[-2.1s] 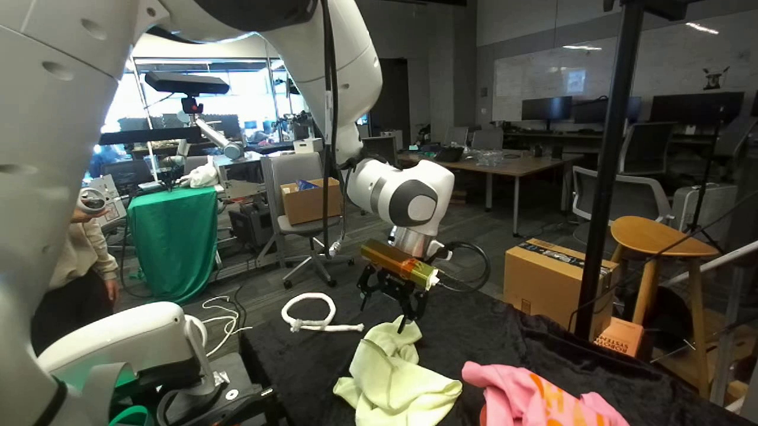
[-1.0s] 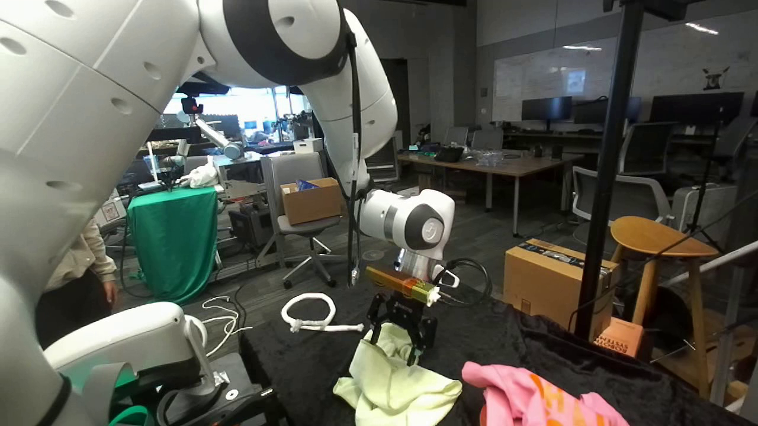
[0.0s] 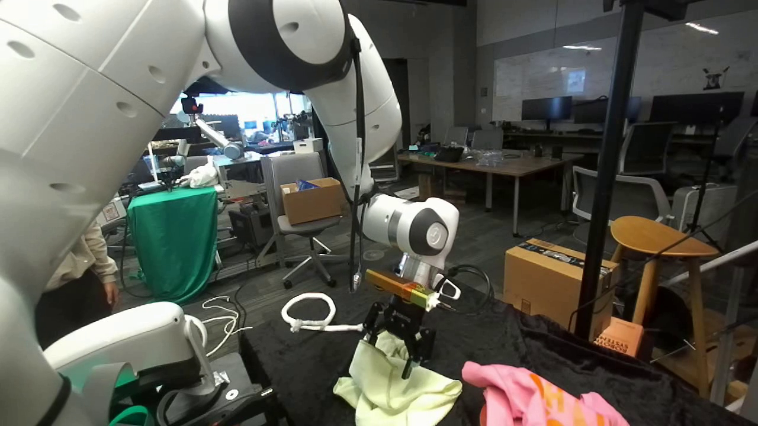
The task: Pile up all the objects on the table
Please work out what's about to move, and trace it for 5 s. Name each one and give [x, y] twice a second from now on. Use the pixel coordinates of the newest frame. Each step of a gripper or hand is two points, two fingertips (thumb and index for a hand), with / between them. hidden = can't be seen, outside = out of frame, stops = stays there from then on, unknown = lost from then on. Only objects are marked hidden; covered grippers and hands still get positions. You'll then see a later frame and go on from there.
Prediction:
light green cloth: [394, 380] [394, 380] [394, 380] [394, 381] [395, 382] [403, 377] [414, 370] [422, 369] [436, 371] [467, 372] [502, 373]
gripper: [405, 377]/[370, 355] [404, 380]/[370, 357] [402, 388]/[370, 362] [395, 385]/[380, 373] [402, 373]/[401, 373] [448, 355]/[446, 354] [489, 340]/[487, 338] [510, 321]/[509, 319] [533, 296]/[531, 294] [586, 267]/[585, 265] [625, 268]/[622, 266]

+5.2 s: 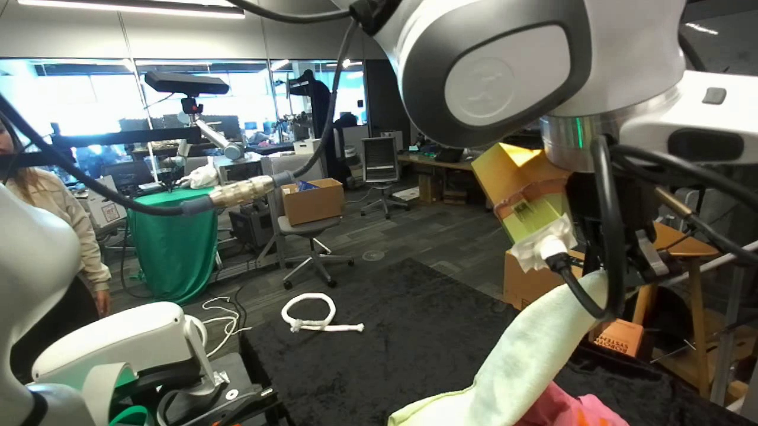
light green cloth: [516, 374] [521, 386] [523, 397] stops
human hand on the left: outside outside outside outside outside outside [63, 166]/[70, 173] [72, 164]/[80, 167] [82, 166]/[92, 167] [94, 169]/[105, 170] [102, 171]/[114, 174]
human hand on the right: [98, 308]/[103, 316] [98, 308]/[103, 316] [96, 308]/[101, 316] [88, 310]/[93, 320] [63, 317]/[69, 328] [49, 312]/[55, 322] [42, 311]/[49, 320] [40, 311]/[46, 321] outside outside outside
gripper: [624, 290]/[622, 288] [670, 388]/[668, 385] outside/[706, 415] outside/[679, 369] [658, 368]/[593, 338] [568, 343]/[514, 336] [477, 332]/[433, 333] [437, 301]/[397, 311] [399, 294]/[362, 306] [375, 294]/[340, 308] [363, 293]/[329, 307]

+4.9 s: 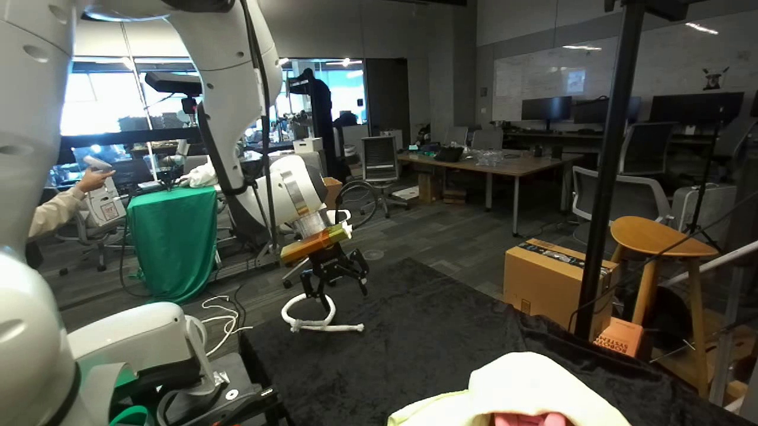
white rope: [315, 316] [315, 316] [315, 316] [315, 316] [315, 316] [316, 318] [319, 318] [332, 313] [370, 307] [456, 311] [541, 314]
human hand on the left: [102, 170]/[114, 173] [102, 176]/[114, 179] [103, 182]/[114, 186] [103, 186]/[112, 189] [102, 188]/[110, 192] [102, 193]/[110, 195] [101, 193]/[109, 196] outside outside outside outside
gripper: [365, 293]/[331, 308] [344, 308]/[311, 313] [328, 321]/[297, 319] [328, 326]/[298, 323] [332, 328]/[306, 325] [331, 333]/[323, 332] [338, 332]/[335, 332] [368, 312]/[365, 312] [418, 282]/[414, 282] [490, 261]/[486, 260] [582, 260]/[576, 258]

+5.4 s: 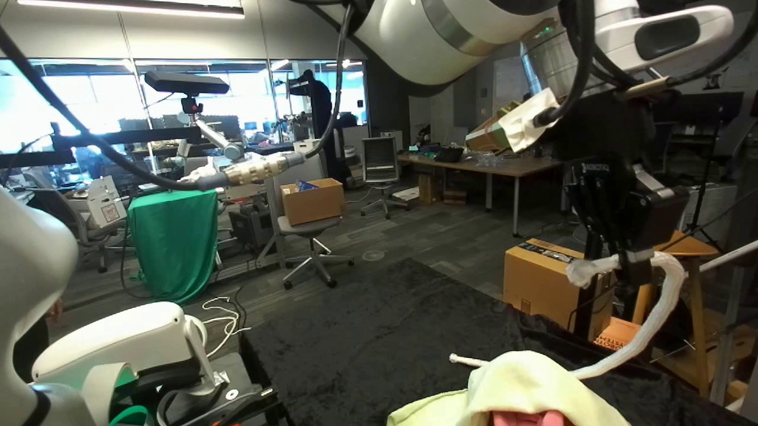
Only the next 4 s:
white rope: [610, 317] [584, 348] [559, 378] [529, 361] [514, 362] [505, 374] [508, 380] stops
human hand on the left: outside outside [6, 135]/[14, 142] [25, 162]/[36, 170] [33, 177]/[48, 186] [38, 179]/[53, 182] outside outside outside
gripper: [644, 282]/[636, 279] [621, 349]/[612, 345] [556, 394]/[547, 390] [482, 336]/[475, 336] [444, 345]/[437, 346] [458, 373]/[436, 374] [487, 366]/[432, 368] [470, 360]/[409, 357] [431, 340]/[369, 332]

